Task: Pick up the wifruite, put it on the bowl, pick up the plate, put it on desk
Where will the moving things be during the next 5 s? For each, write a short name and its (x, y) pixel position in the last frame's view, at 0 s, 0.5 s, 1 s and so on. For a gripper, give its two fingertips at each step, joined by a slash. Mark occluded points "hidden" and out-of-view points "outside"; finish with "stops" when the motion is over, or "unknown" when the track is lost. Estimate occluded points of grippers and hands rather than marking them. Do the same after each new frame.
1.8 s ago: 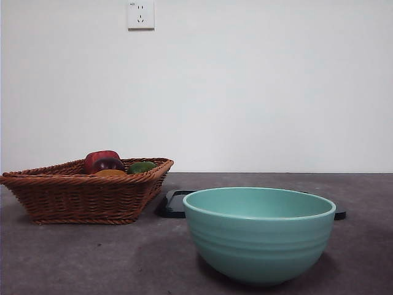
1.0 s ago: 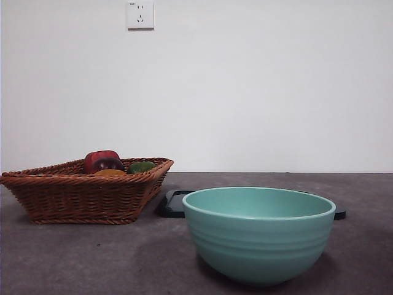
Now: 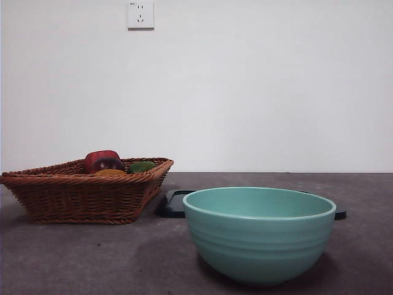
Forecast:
orange fruit: (109, 184) (109, 184) (109, 184) (109, 184) (109, 184) (109, 184) (109, 184) (109, 184) (109, 184) (109, 184) (102, 179)
left gripper: outside outside outside outside outside outside (6, 26)/(64, 0) (28, 49)/(86, 20) (63, 117)/(121, 100) (74, 174)/(131, 167) (73, 191)/(123, 187)

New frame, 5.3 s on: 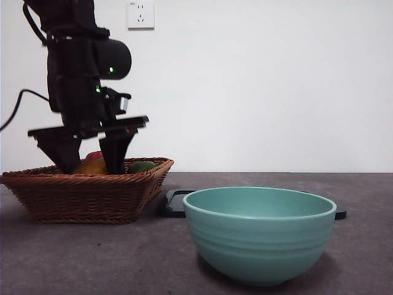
orange fruit: (94, 173) (82, 85) (111, 27) (197, 52) (241, 157) (256, 207) (259, 222) (261, 232) (265, 236) stops
left gripper: (74, 181)/(115, 180) (63, 92)/(112, 92) (87, 42)/(148, 36) (176, 86)/(239, 64) (216, 180)/(282, 173) (230, 226)/(295, 225) (229, 240)/(298, 241) (214, 215)/(313, 210) (192, 44)/(295, 0) outside outside

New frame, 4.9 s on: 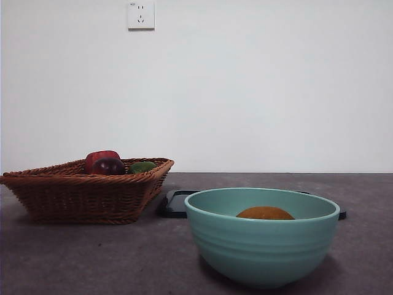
orange fruit: (265, 236) (265, 236) (265, 236) (265, 236) (265, 236) (256, 235) hidden hidden (229, 186) hidden hidden
teal bowl: (262, 236) (262, 236) (262, 236) (262, 236) (262, 236) (260, 230) (245, 171) (242, 146) (231, 186) stops
right gripper: outside outside outside (312, 117)/(387, 152) (307, 207)/(380, 212) (303, 229)/(323, 226) (289, 161)/(297, 160) (277, 142)/(282, 143) (261, 175)/(274, 176) (260, 120)/(310, 124) outside

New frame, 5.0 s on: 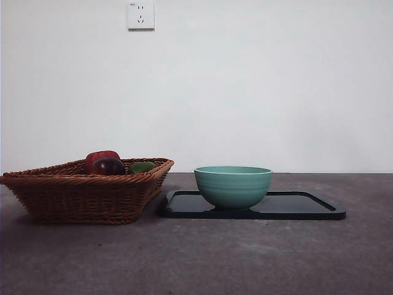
left gripper: outside outside outside outside (145, 10)/(215, 0) (162, 99)/(228, 85) (197, 125)/(253, 112) (207, 153)/(264, 143) (207, 176)/(262, 170) (209, 182)/(260, 177) (217, 187)/(254, 184)

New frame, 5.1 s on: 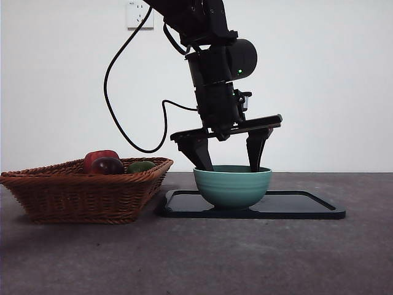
orange fruit: hidden hidden (232, 107) (199, 45) (108, 12) (19, 37) (84, 142) (91, 178) (97, 181) (103, 185) (104, 186)
left gripper: (218, 187)/(253, 185) (212, 176)/(250, 175) (216, 120)/(254, 114) (184, 61)/(225, 48) (93, 28)/(139, 16) (2, 57)/(52, 51) (70, 153)/(113, 150) (75, 189)/(116, 187) (71, 163)/(120, 159) (63, 122)/(124, 117) outside

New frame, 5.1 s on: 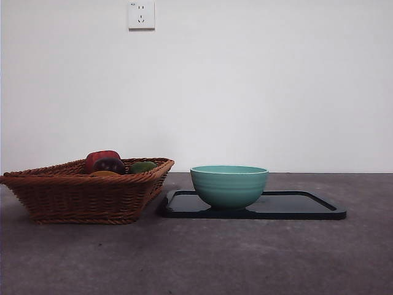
teal bowl: (228, 186) (228, 186) (228, 186) (228, 186) (228, 186) (228, 186) (240, 163) (257, 129) (246, 111) (243, 215) (242, 226)
right gripper: outside outside outside (265, 26)/(340, 63) (236, 97)/(298, 119) (239, 161)/(287, 170) (262, 154)/(291, 159) (292, 123)/(300, 123) (292, 104)/(298, 104) (287, 203)/(295, 201) (287, 217)/(295, 216)

